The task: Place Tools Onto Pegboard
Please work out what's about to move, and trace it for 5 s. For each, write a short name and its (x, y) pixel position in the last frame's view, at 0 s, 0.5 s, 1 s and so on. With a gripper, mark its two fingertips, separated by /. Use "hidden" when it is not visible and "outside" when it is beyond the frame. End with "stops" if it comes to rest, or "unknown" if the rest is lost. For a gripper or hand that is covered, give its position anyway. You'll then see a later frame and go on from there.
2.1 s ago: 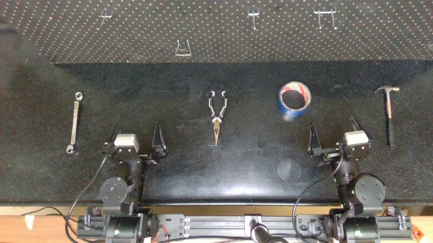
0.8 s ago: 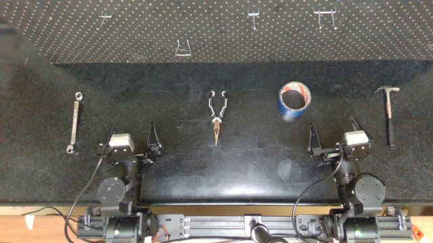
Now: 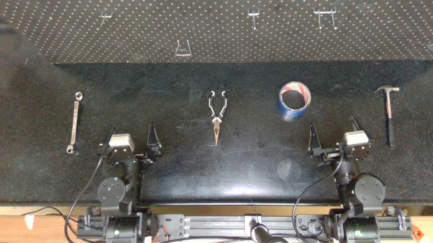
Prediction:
robot's left gripper: (115, 126)/(150, 123) (115, 126)/(150, 123) (115, 126)/(150, 123) (108, 136)/(144, 137) (85, 147)/(121, 144) (53, 157)/(88, 150) (56, 131)/(88, 128) (61, 120)/(92, 117) (63, 118)/(94, 115) (66, 118)/(96, 114) (76, 116)/(86, 115)

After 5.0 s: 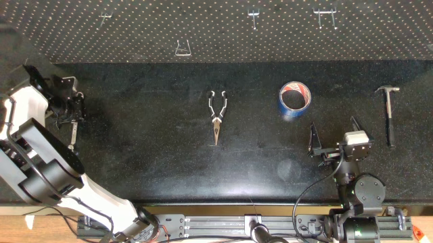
silver wrench: (75, 123) (78, 123) (76, 121) (68, 116) (59, 111) (88, 96) (114, 77) (111, 70) (107, 63) (107, 61) (110, 59)
robot's left gripper: (76, 116)/(86, 115) (79, 116)/(83, 116) (80, 116)/(83, 116) (78, 113)/(79, 113) (56, 101)/(57, 101) (97, 82)/(99, 82) (108, 66)/(109, 66) (109, 64)/(111, 64) (104, 56)/(106, 56) (105, 53)/(107, 53) (106, 51)/(107, 51)

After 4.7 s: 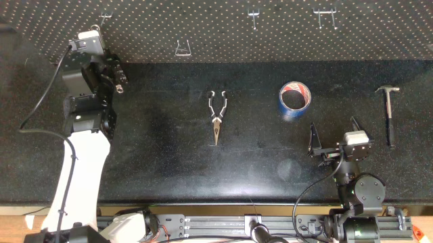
silver wrench: (108, 60) (111, 58) (115, 51) (119, 41) stops
robot's left gripper: (105, 52)/(106, 52) (108, 51)/(109, 50) (111, 41)/(113, 41) (100, 52)/(134, 47) (80, 82)/(121, 77) (116, 104)/(152, 99) (182, 111)/(215, 109) (202, 101)/(235, 101) (201, 105)/(232, 103) (201, 103)/(232, 101) (200, 100)/(230, 98)

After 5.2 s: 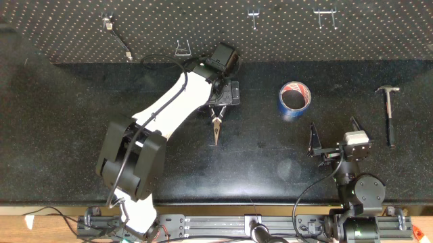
black and white needle-nose pliers: (217, 116) (217, 116) (217, 116) (217, 116) (217, 116) (217, 116) (217, 116) (217, 116) (215, 117) (199, 112) (185, 95)
robot's left gripper: (201, 100)/(231, 98) (201, 99)/(231, 97) (202, 103)/(231, 101) (202, 104)/(232, 103) (203, 104)/(232, 103) (205, 104)/(230, 103) (209, 104)/(226, 104) (209, 104)/(226, 103) (209, 104)/(225, 104) (192, 92)/(212, 92) (178, 95)/(197, 94)

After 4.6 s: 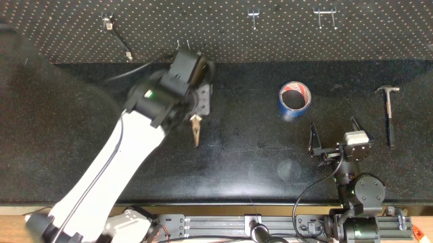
black and white needle-nose pliers: (196, 111) (183, 91) (170, 71) (160, 54) (163, 49) (166, 43) (168, 41) (170, 42) (173, 43) (177, 46) (180, 49)
robot's left gripper: (186, 95)/(206, 96) (176, 79)/(195, 76) (150, 43)/(171, 38) (142, 38)/(163, 33) (157, 34)/(176, 29) (153, 30)/(173, 24) (154, 30)/(174, 25) (158, 30)/(177, 25) (159, 30)/(178, 26) stops

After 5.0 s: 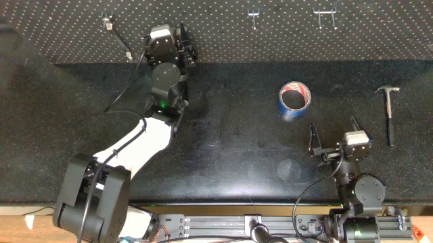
robot's left gripper: (158, 31)/(181, 26) (152, 32)/(187, 24) (139, 34)/(176, 26) (126, 63)/(164, 60) (107, 97)/(144, 93) (111, 113)/(146, 110) (118, 123)/(152, 120) (119, 126)/(153, 123) stops

